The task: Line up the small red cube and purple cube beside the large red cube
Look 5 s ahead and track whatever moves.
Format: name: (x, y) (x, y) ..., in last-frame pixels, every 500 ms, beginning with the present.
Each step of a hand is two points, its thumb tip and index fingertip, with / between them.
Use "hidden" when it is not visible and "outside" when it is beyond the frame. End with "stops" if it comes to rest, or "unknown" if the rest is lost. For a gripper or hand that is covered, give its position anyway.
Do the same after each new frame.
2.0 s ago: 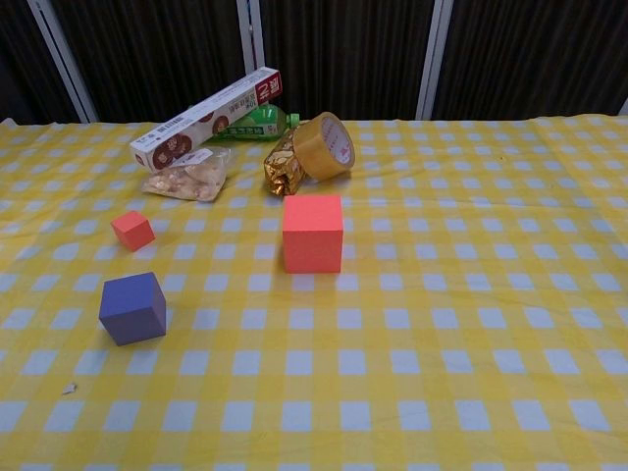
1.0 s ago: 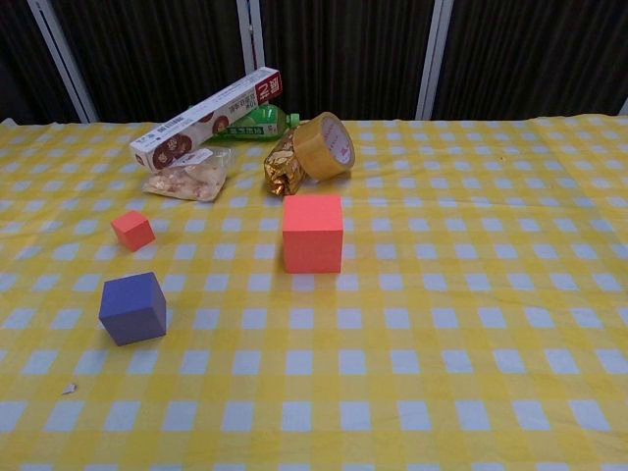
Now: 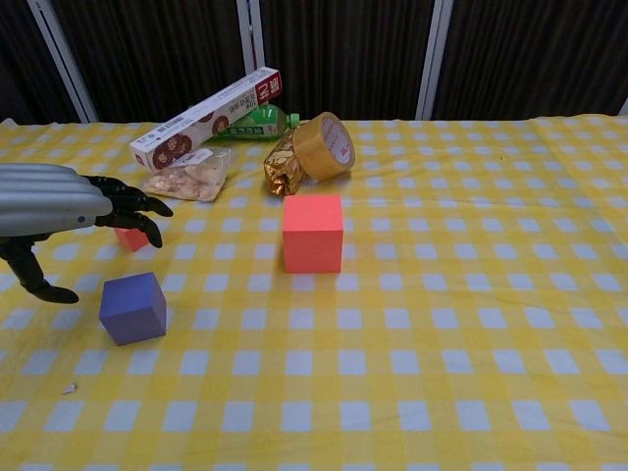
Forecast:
purple cube: (133, 308) (141, 307) (142, 295) (162, 240) (225, 221) (246, 224) (251, 228) (253, 233) (252, 235) (251, 238) (252, 242)
silver five-fingered robot hand: (75, 298)/(158, 244) (104, 310)/(169, 271) (111, 300)/(164, 269) (140, 249)/(169, 213) (211, 230)/(217, 194) (237, 234)/(236, 197) (244, 237)/(240, 202) (248, 243)/(242, 209) (248, 245)/(239, 211) (247, 249)/(240, 215) (243, 247)/(237, 204)

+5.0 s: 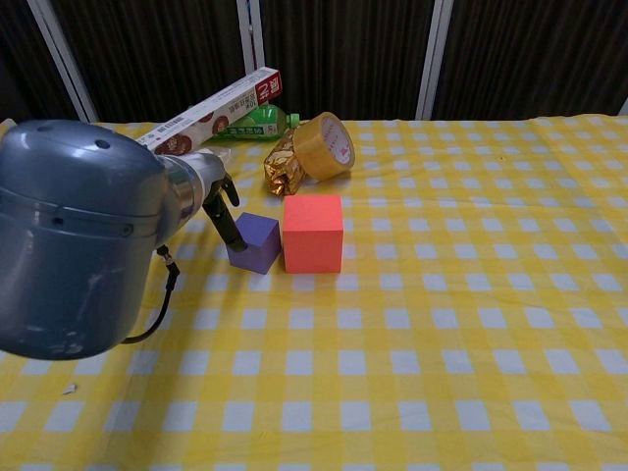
silver five-fingered robot hand: (243, 247)/(237, 204) (195, 237)/(218, 207) (181, 227)/(233, 203) (176, 236)/(245, 221) (164, 255)/(235, 248) (168, 268)/(237, 268) (164, 274)/(230, 278) (173, 271)/(237, 270) (175, 274)/(239, 273) (121, 228)/(203, 189) (81, 215)/(150, 169)

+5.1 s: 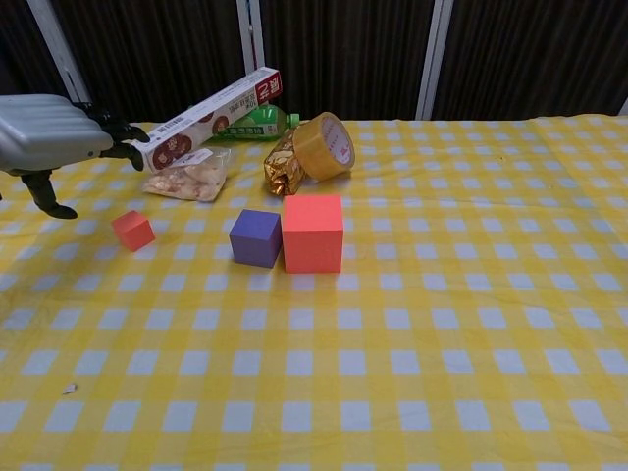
small red cube: (133, 231) (133, 231) (133, 231) (133, 231) (133, 229) (129, 223) (154, 223) (175, 234) (191, 233) (208, 235) (214, 235)
silver five-fingered robot hand: (75, 215)/(139, 169) (88, 229)/(141, 191) (101, 237)/(145, 209) (113, 235)/(149, 216) (113, 233)/(145, 214) (115, 226)/(138, 207) (142, 226)/(160, 206) (165, 236)/(177, 215) (181, 235)/(193, 214) (198, 238)/(211, 216) (205, 237)/(222, 208)

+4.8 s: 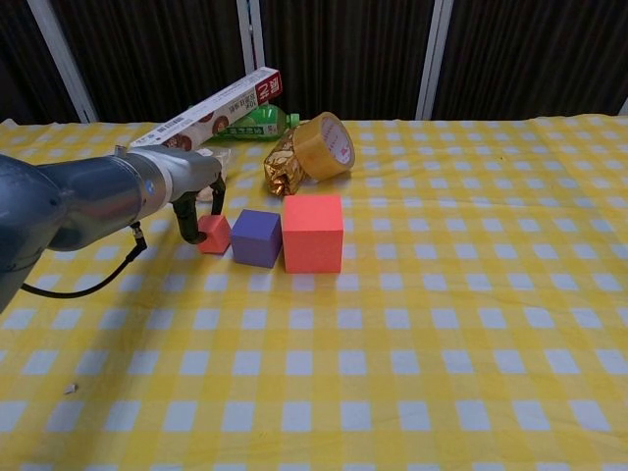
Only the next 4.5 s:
purple cube: (256, 238) (256, 238) (256, 238) (256, 238) (256, 238) (256, 238) (260, 238) (272, 238) stops
small red cube: (213, 235) (215, 236) (215, 236) (215, 236) (215, 236) (217, 236) (228, 239) (239, 242) stops
silver five-fingered robot hand: (203, 237)/(216, 216) (208, 236)/(231, 195) (171, 208)/(207, 177) (115, 235)/(160, 208) (135, 256)/(178, 229) (157, 263)/(197, 235) (175, 268)/(213, 240) (186, 274)/(225, 245) (157, 269)/(199, 224) outside

